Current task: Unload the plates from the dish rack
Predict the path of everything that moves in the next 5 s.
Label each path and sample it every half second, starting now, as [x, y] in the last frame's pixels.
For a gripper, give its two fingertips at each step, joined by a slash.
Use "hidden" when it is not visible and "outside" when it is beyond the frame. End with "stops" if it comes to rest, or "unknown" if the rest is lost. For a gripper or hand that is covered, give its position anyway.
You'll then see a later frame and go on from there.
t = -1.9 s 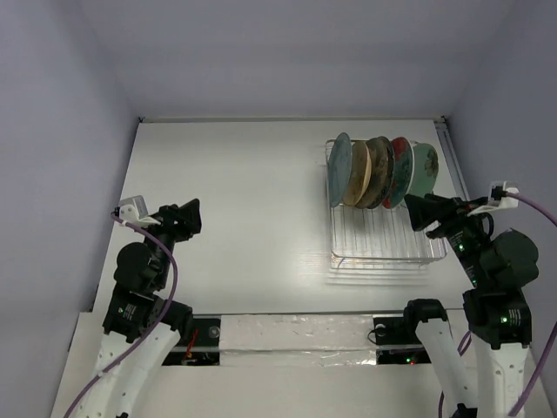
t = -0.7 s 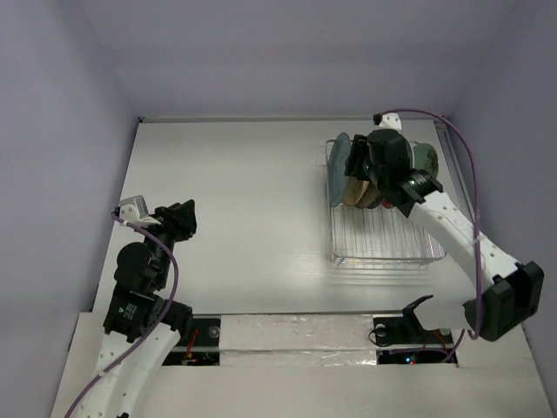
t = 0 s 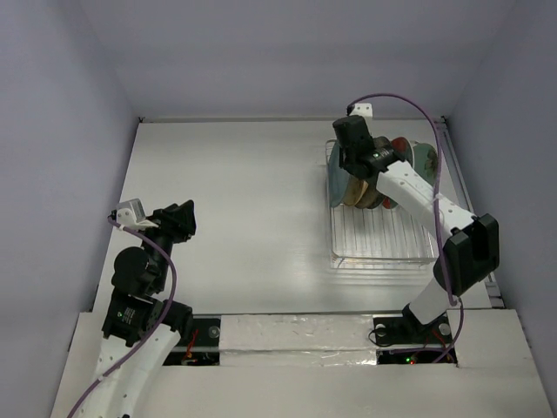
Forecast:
plain teal plate: [339, 170] [348, 132] [240, 159] [233, 195] [241, 206] stops
tan bird plate: [356, 173] [356, 173] [356, 173] [356, 173] [356, 173] [356, 173] [356, 173] [355, 173] [363, 156] [333, 139] [264, 176]
right gripper: [340, 164]/[350, 165] [351, 137]/[355, 138] [262, 146]/[265, 151] [253, 183]/[257, 187] [268, 204]/[273, 209] [314, 186]/[324, 189] [344, 174]/[358, 176] [351, 167]/[359, 169] [361, 150]/[366, 151] [349, 139]/[352, 144] [284, 173]/[288, 178]

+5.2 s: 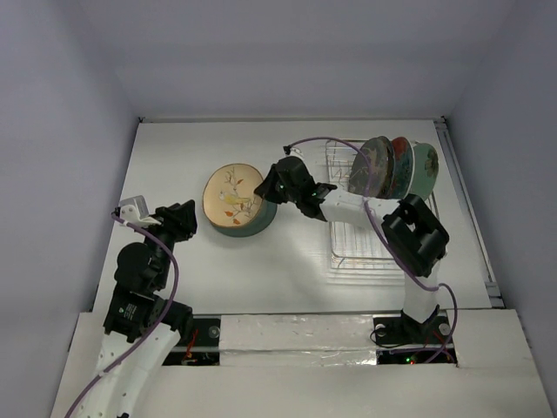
tan bird plate: [234, 195] [236, 194] [240, 202] stops
right gripper: [254, 191]/[259, 195] [255, 191]/[260, 196] [256, 199]/[264, 205] [271, 194]/[280, 202] [328, 182]/[333, 189] [379, 179]/[391, 182] [377, 179]/[390, 182] [374, 179]/[388, 182] [374, 176]/[387, 179] [374, 176]/[385, 178] [370, 175]/[379, 177]

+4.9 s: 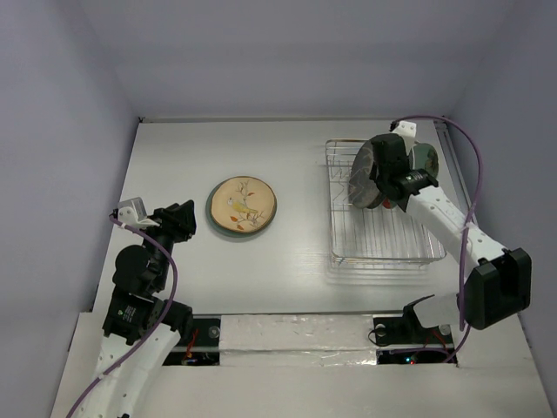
grey reindeer plate: [369, 172] [368, 171] [365, 160] [312, 154] [252, 195] [240, 203] [243, 206] stops
right gripper: [370, 176]/[380, 178] [368, 172]/[373, 174] [369, 163]/[373, 165] [330, 159]/[334, 164] [270, 196]/[275, 200] [258, 206]/[264, 210] [252, 203]/[271, 212] [266, 211]/[279, 212] [314, 189]/[324, 193] [374, 183]/[388, 187] [377, 175]/[386, 177]

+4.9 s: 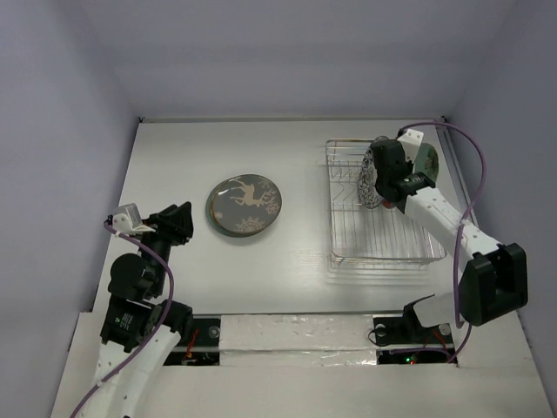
white plate with blue floral rim: [377, 172] [381, 166] [333, 146] [263, 179] [250, 195] [250, 199] stops
red plate with turquoise flower: [396, 172] [396, 172] [396, 172] [396, 172] [396, 172] [396, 172] [396, 172] [396, 172] [396, 172] [396, 170] [406, 158]
right gripper: [376, 178]/[386, 179] [381, 167]/[386, 169] [350, 153]/[354, 158] [284, 183]/[288, 187] [269, 199]/[273, 203] [266, 205]/[281, 209] [336, 187]/[351, 194] [385, 178]/[399, 183] [393, 170]/[404, 173] [394, 164]/[400, 166] [404, 149]/[409, 151]

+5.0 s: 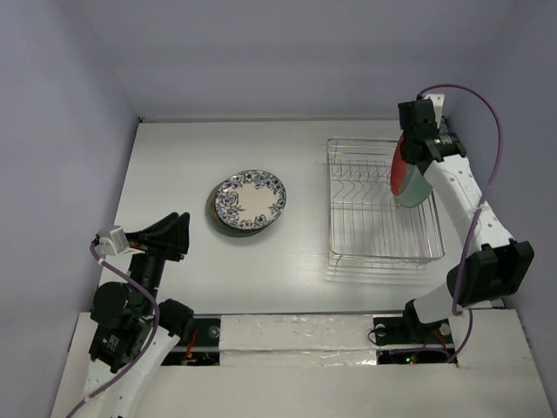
red plate with turquoise flower: [406, 159] [375, 139] [257, 178] [247, 186] [248, 194] stops
mint green flower plate: [417, 175] [417, 175] [417, 175] [417, 175] [417, 175] [417, 175] [417, 175] [416, 172] [424, 164] [436, 126] [295, 154]
right gripper: [404, 149]/[409, 151] [388, 151]/[392, 154] [279, 179]/[282, 183] [267, 189]/[271, 193] [260, 196]/[274, 201] [325, 177]/[339, 182] [393, 173]/[406, 177] [417, 170]/[425, 173] [423, 162]/[428, 163] [437, 140]/[441, 144] [316, 165]/[321, 169]

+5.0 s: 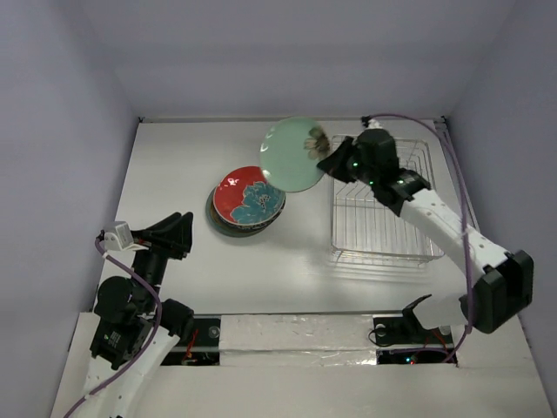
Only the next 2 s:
mint green flower plate: [295, 154] [246, 180] [248, 190] stops
right gripper: [317, 165]/[321, 169] [267, 189]/[272, 193] [261, 193]/[272, 199] [286, 189]/[296, 198] [350, 189]/[359, 192]

